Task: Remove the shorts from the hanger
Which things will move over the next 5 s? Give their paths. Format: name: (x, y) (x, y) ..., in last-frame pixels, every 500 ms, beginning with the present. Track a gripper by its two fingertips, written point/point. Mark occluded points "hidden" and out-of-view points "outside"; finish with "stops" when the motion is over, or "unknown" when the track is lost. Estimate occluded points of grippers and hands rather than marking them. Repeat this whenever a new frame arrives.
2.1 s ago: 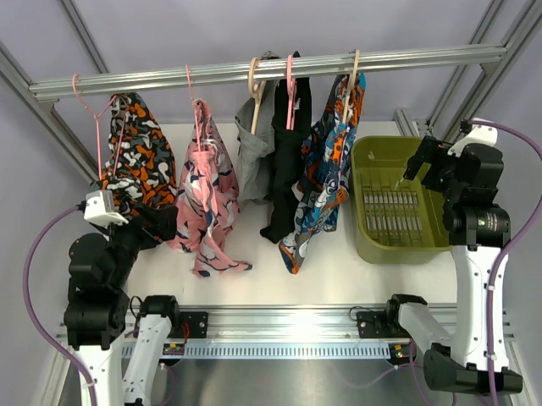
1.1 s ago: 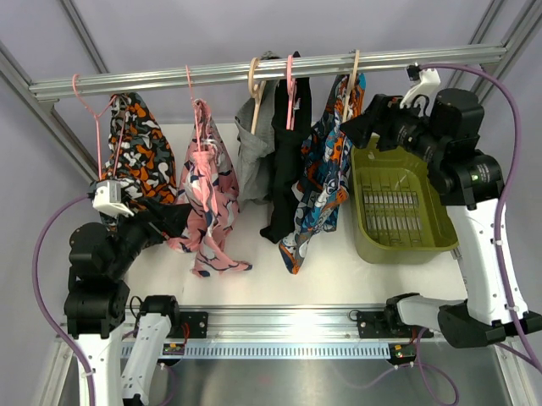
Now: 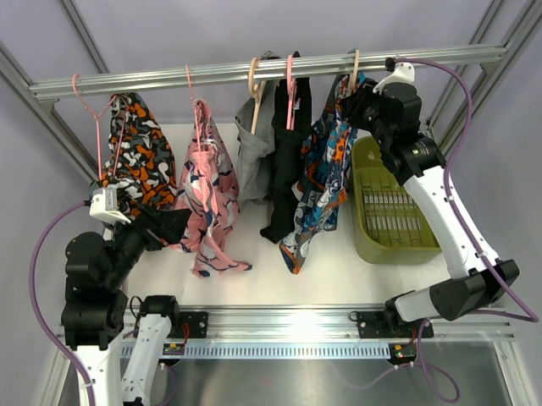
blue and orange patterned shorts: (325, 169) (327, 165) (331, 160) (335, 183) (343, 214) (356, 236) (362, 247) (362, 251) (362, 252) (361, 256) (359, 264)
beige plastic hanger: (348, 103) (349, 102) (354, 97) (353, 122) (356, 160) (365, 187) (371, 200) (373, 205) (373, 208) (374, 216) (374, 222)
robot's left gripper: (164, 214)/(188, 208) (164, 213)/(189, 207) (170, 206)/(193, 204) (180, 192)/(199, 193) (194, 170)/(211, 170) (277, 173)/(304, 180) (314, 178)/(344, 179) (326, 174)/(351, 172) (330, 167)/(344, 165) (322, 157)/(322, 157) (309, 160)/(309, 160)
robot's right gripper: (342, 102)/(349, 104) (343, 102)/(347, 103) (349, 93)/(351, 94) (349, 116)/(351, 116) (353, 161)/(354, 161) (363, 185)/(364, 184) (374, 200)/(375, 199) (375, 205)/(377, 204) (378, 209)/(380, 208) (379, 217)/(381, 216) (388, 232)/(390, 231)

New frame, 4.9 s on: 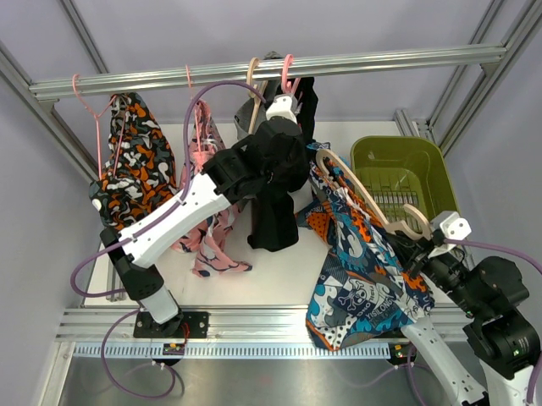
blue and orange patterned shorts: (360, 262) (357, 268) (353, 270) (346, 267) (336, 264) (324, 263) stops
beige plastic hanger: (374, 226) (373, 208) (370, 178) (378, 156) (402, 140) (430, 123) (434, 115) (436, 109) (437, 107) (439, 106) (451, 104)
robot's left gripper: (308, 153)/(308, 153) (308, 186)/(308, 186) (314, 210)/(314, 210) (298, 209)/(299, 209) (293, 202)/(294, 202) (281, 191)/(303, 208) (276, 195)/(299, 212) (270, 197)/(294, 213) stops
robot's right gripper: (386, 231)/(387, 230) (378, 209)/(379, 208) (368, 170)/(370, 170) (381, 145)/(383, 145) (411, 122)/(413, 122) (430, 110)/(431, 110) (432, 101)/(434, 100) (434, 95)/(436, 95) (434, 93)/(436, 93) (437, 93)/(438, 93) (454, 93)/(455, 93)

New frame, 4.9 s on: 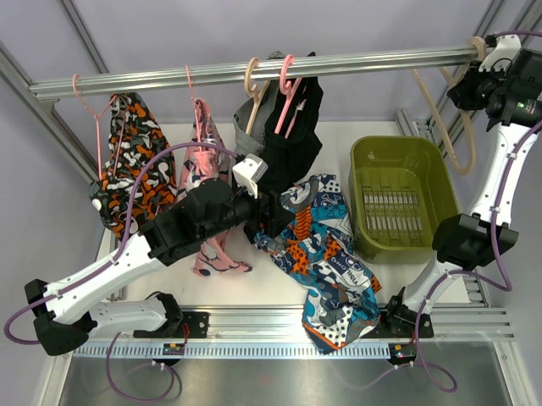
blue and orange patterned shorts: (324, 263) (324, 263) (324, 263) (324, 263) (324, 263) (324, 263) (322, 263) (323, 269) (349, 206) (388, 155) (400, 153)
beige plastic hanger: (450, 104) (457, 105) stops
robot's left gripper: (270, 199)/(295, 215) (271, 199)/(295, 215) (269, 199)/(294, 215) (263, 199)/(288, 218) (244, 210)/(268, 228) (232, 219)/(257, 234) (231, 221)/(257, 235) (231, 216)/(257, 231) (234, 212)/(259, 228) (236, 211)/(261, 228) (231, 211)/(255, 229)
robot's right gripper: (450, 93)/(451, 93) (446, 95)/(468, 94) (457, 101)/(495, 99) (413, 158)/(442, 124) (326, 256)/(328, 227) (311, 261)/(319, 235) (312, 260)/(313, 255) (304, 253)/(304, 253) (358, 152)/(358, 152) (453, 64)/(453, 64) (453, 80)/(453, 80)

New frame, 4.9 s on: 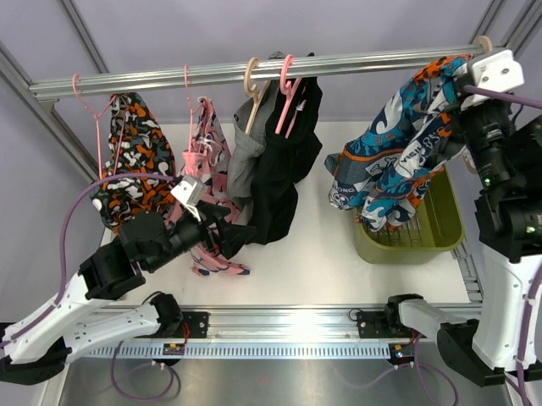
blue and orange patterned shorts: (402, 149) (383, 185) (386, 201) (389, 206) stops
robot's left gripper: (232, 210)/(256, 228) (227, 212)/(250, 230) (236, 213)/(259, 231) (246, 209)/(269, 226) (260, 177)/(285, 192) (279, 113)/(305, 120) (276, 113)/(297, 117) (282, 112)/(298, 116) (288, 115)/(293, 116) (293, 114)/(294, 114) (289, 112)/(290, 113)
robot's right gripper: (458, 71)/(458, 71) (411, 152)/(411, 152) (378, 208)/(378, 208) (377, 219)/(384, 216) (389, 169)/(408, 154) (370, 192)/(382, 176) (366, 196)/(378, 179) stops

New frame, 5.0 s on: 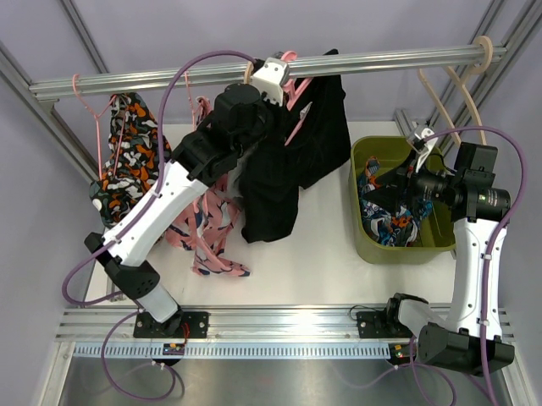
black shorts: (292, 150) (285, 192) (281, 214) (280, 215) (276, 218) (276, 222) (280, 230) (286, 242) (293, 255) stops
pink plastic hanger: (289, 114) (285, 171) (280, 198) (274, 204) (265, 212) (268, 201) (281, 176) (282, 186) (282, 196) (282, 222) (291, 244)
robot's left gripper: (289, 114)/(290, 115) (287, 174)/(287, 174) (284, 200)/(285, 201) (277, 205)/(278, 206) (265, 215)/(266, 215) (267, 210)/(267, 210) (280, 183)/(281, 184) (298, 171)/(298, 171) (278, 196)/(279, 196) (276, 222)/(277, 223) (289, 241)/(289, 242)
robot's right gripper: (364, 195)/(375, 180) (344, 176)/(358, 167) (319, 169)/(333, 165) (339, 154)/(339, 154) (341, 154)/(341, 154) (335, 167)/(335, 167) (328, 192)/(328, 192) (315, 219)/(315, 219) (321, 236)/(325, 223) (338, 242)/(334, 219) (333, 220)/(329, 200)

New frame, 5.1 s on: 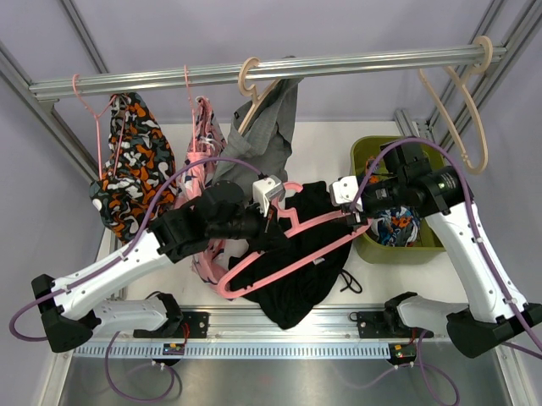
pink plastic hanger: (291, 244) (293, 245) (289, 246) (285, 246) (294, 203) (317, 152) (332, 125) (328, 119) (326, 113) (323, 110) (320, 110)
robot's left gripper: (290, 242)/(290, 243) (290, 244)/(291, 244) (286, 243)/(287, 243) (282, 241)/(282, 242) (290, 201)/(290, 201) (318, 147)/(319, 147) (333, 117)/(335, 117) (327, 113)/(328, 113) (325, 109)/(326, 109) (324, 105)/(325, 105) (322, 104)/(323, 104)
robot's right gripper: (331, 221)/(327, 202) (326, 220)/(324, 212) (322, 224)/(322, 223) (320, 224)/(319, 223) (337, 176)/(346, 152) (368, 166)/(389, 153) (370, 173)/(391, 164) (370, 176)/(389, 169) (370, 180)/(389, 173) stops

